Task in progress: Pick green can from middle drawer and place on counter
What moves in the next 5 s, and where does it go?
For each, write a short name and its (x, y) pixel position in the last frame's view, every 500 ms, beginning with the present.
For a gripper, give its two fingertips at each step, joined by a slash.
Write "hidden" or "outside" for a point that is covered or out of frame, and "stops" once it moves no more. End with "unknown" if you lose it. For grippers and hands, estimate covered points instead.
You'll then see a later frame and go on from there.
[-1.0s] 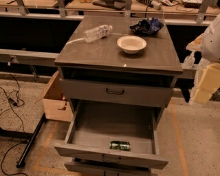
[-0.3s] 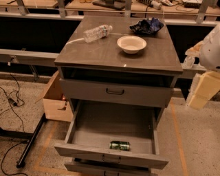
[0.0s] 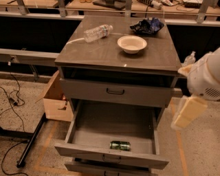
white robot gripper with tan fingers: (179, 71)/(174, 127) (158, 87)/(154, 140) (150, 90)/(145, 141) (148, 92)/(142, 141) (143, 97)/(135, 142) (136, 101)/(128, 142) (131, 106)/(123, 145) (127, 109)/(120, 147) (123, 110)/(118, 148) (123, 110)/(119, 146) (123, 112)/(120, 146)

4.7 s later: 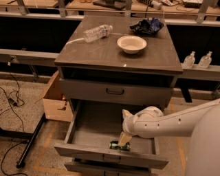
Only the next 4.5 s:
white robot gripper with tan fingers: (123, 110)/(120, 145) (123, 112)/(120, 147) (122, 115)/(120, 148) (121, 117)/(119, 150) (120, 119)/(118, 151) (120, 119)/(117, 152) (119, 120)/(117, 153) (121, 116)/(118, 149) (124, 112)/(120, 144) (125, 110)/(121, 140)

